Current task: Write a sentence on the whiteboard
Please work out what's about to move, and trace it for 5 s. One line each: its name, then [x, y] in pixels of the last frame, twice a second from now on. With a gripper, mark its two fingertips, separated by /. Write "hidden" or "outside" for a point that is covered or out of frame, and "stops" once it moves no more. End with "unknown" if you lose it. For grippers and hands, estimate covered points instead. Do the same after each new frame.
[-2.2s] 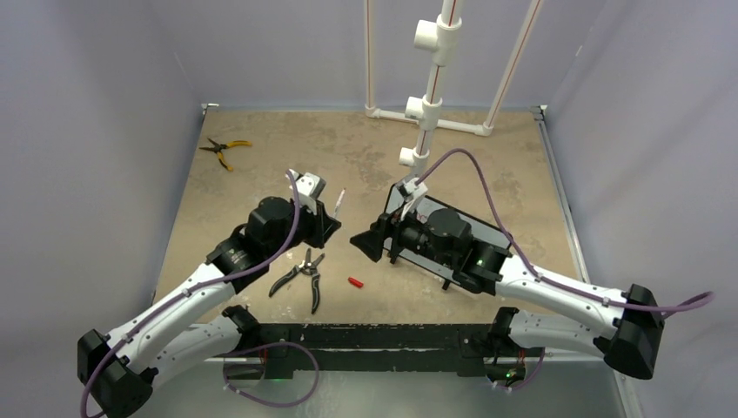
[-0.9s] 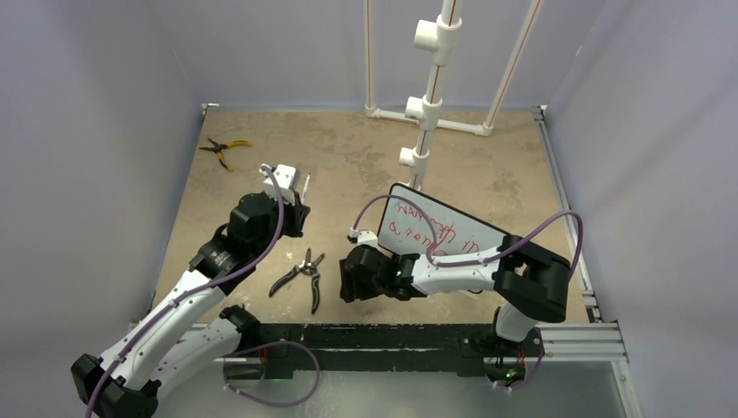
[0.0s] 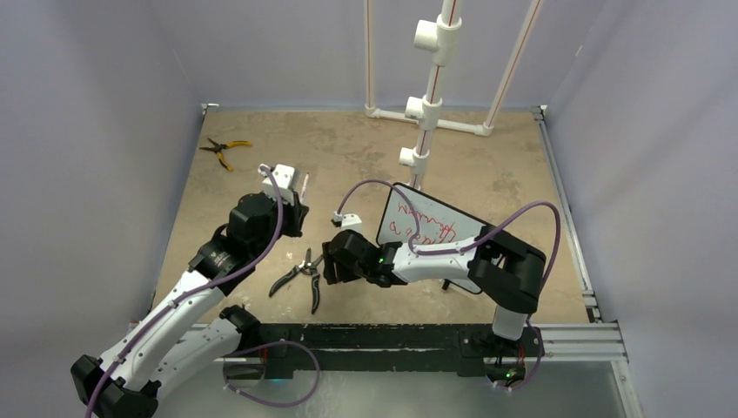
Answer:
white marker pen: [302, 194] [299, 193] [298, 193] [299, 193] [301, 194] [303, 195] [304, 195] [316, 207] [335, 237] [354, 251] [359, 248]
red marker cap: hidden [340, 280] [339, 280] [343, 282] [349, 283] [355, 285] [357, 285] hidden [385, 222] [383, 213] [380, 209]
robot's left gripper: [304, 206]/[307, 207] [300, 205]/[303, 205] [301, 205]/[303, 206] [300, 205]/[303, 206] [303, 206]/[306, 207] [305, 208]/[308, 209] [306, 208]/[308, 210] [316, 215]/[319, 216] [340, 246]/[342, 248] [362, 264]/[363, 266] [363, 255]/[365, 256]
robot's right gripper: [325, 273]/[344, 268] [335, 271]/[353, 268] [332, 273]/[348, 272] [339, 273]/[345, 273] [351, 271]/[355, 270] [354, 275]/[359, 274] [352, 279]/[360, 278] [359, 276]/[360, 276] [386, 221]/[386, 221] [387, 204]/[388, 204] [385, 201]/[386, 201]

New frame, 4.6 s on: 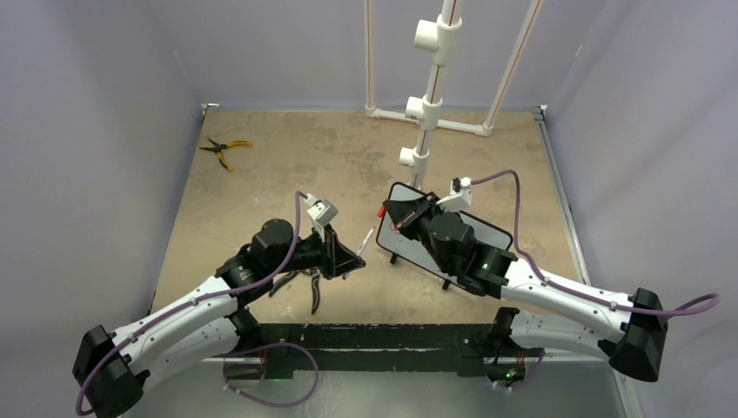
white marker pen: [359, 253] [360, 246] [360, 245] [361, 243] [362, 242] stops
robot's left gripper: [363, 261]/[365, 262] [364, 254]/[365, 255] [365, 253]/[366, 254] [366, 251]/[367, 252] [367, 250]/[368, 251] [368, 245]/[369, 247] [368, 244]/[370, 246] [367, 247]/[369, 248] [367, 247]/[369, 248] [369, 245]/[370, 246] [369, 241]/[370, 242]

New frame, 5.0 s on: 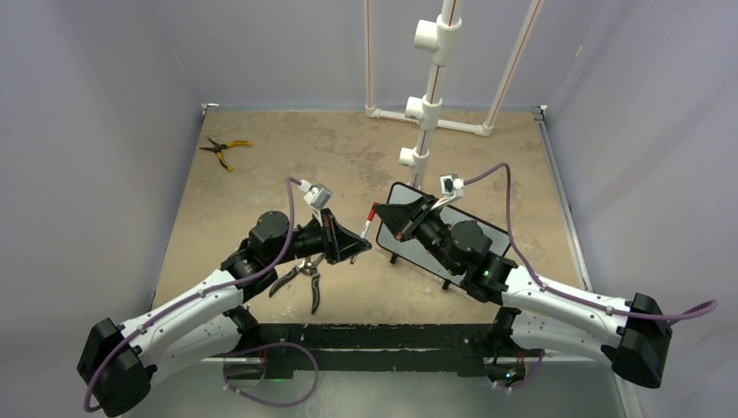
white marker pen: [362, 237] [361, 242] [361, 260] [361, 260] [361, 260] [360, 261] [359, 264] [358, 264] [356, 263] stops
red marker cap: [371, 212] [375, 217] [377, 239] [376, 240] [374, 240] [373, 241] [370, 242] [367, 243] [365, 243] stops
robot's left gripper: [369, 241]/[370, 242] [366, 250]/[367, 252] [366, 267]/[366, 269] [366, 266]/[367, 268] [367, 265]/[367, 267] [367, 266]/[367, 268] [367, 267]/[367, 269] [366, 268]/[366, 270] [364, 267]/[364, 269] stops
robot's right gripper: [374, 208]/[374, 208] [364, 222]/[380, 220] [369, 218]/[385, 211] [367, 228]/[371, 225] [368, 228]/[369, 227] [363, 232]/[364, 231] [359, 234]/[360, 232] [357, 237]/[357, 235] [353, 237]/[354, 235] stops

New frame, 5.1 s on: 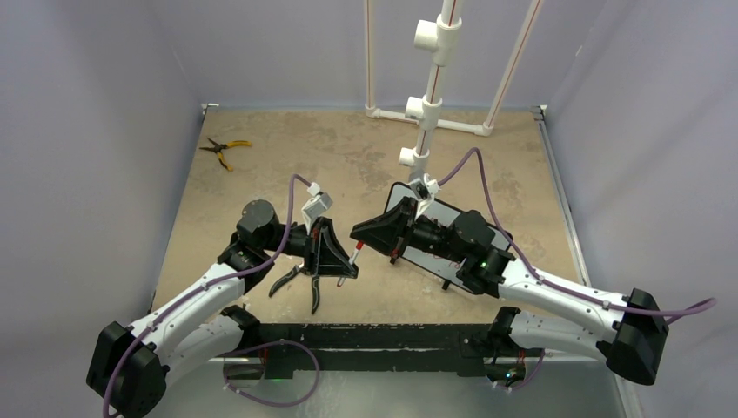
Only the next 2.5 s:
white marker pen: [351, 263] [346, 266] [340, 254] [338, 235] [349, 236] [357, 237]
red marker cap: [360, 244] [356, 247] [348, 232] [342, 211] [349, 215] [356, 217]
robot's left gripper: [358, 268]/[358, 270] [358, 268]/[357, 270] [348, 246]/[348, 249] [336, 236]/[338, 237] [332, 233]/[336, 233] [306, 215]/[329, 210]
robot's right gripper: [348, 241]/[349, 239] [345, 247]/[346, 245] [341, 268]/[355, 256] [363, 237]/[395, 227] [407, 184]/[444, 179] [455, 157]/[492, 163]

